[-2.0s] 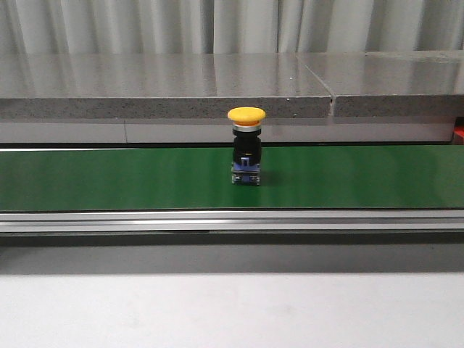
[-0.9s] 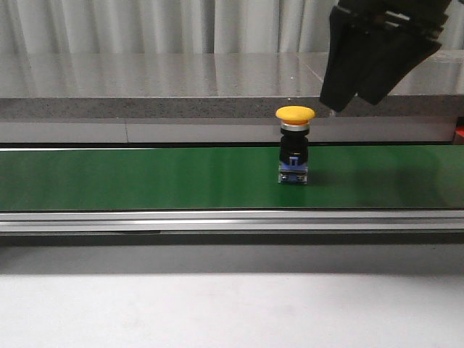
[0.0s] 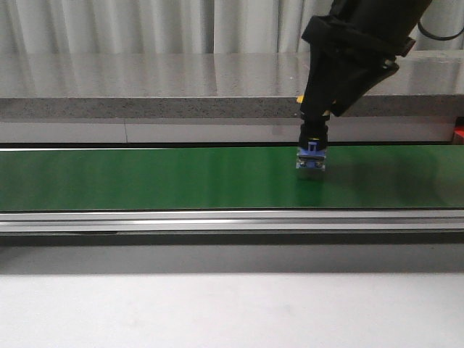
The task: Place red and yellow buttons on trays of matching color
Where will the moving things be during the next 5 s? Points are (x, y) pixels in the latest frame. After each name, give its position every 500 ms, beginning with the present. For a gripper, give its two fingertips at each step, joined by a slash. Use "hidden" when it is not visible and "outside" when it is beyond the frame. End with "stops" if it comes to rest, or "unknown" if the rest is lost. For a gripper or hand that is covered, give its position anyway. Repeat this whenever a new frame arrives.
yellow push button: (314, 130) (335, 74) (462, 78) hidden hidden hidden hidden hidden hidden hidden hidden
robot's right gripper: (324, 117)/(343, 114) (348, 52)/(374, 55) outside outside stops

